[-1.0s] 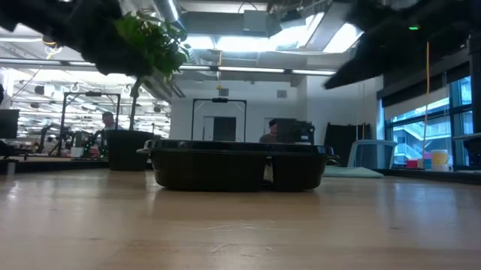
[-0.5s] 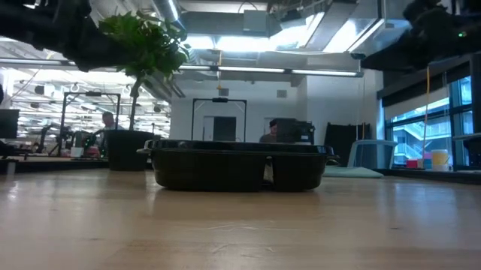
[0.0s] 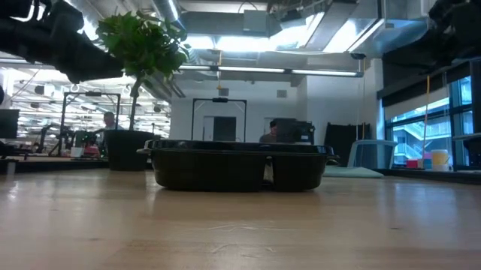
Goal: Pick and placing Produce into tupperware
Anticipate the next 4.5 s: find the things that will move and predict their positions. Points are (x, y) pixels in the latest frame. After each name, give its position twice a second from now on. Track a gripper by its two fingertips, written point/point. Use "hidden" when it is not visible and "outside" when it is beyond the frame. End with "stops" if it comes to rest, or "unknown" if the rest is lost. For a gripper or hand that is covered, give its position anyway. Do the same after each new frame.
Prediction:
robot's left gripper: (123, 75)/(124, 68) (128, 89)/(128, 82) (127, 90)/(129, 87) stops
robot's right gripper: (384, 58)/(382, 60) (374, 75)/(373, 77) stops

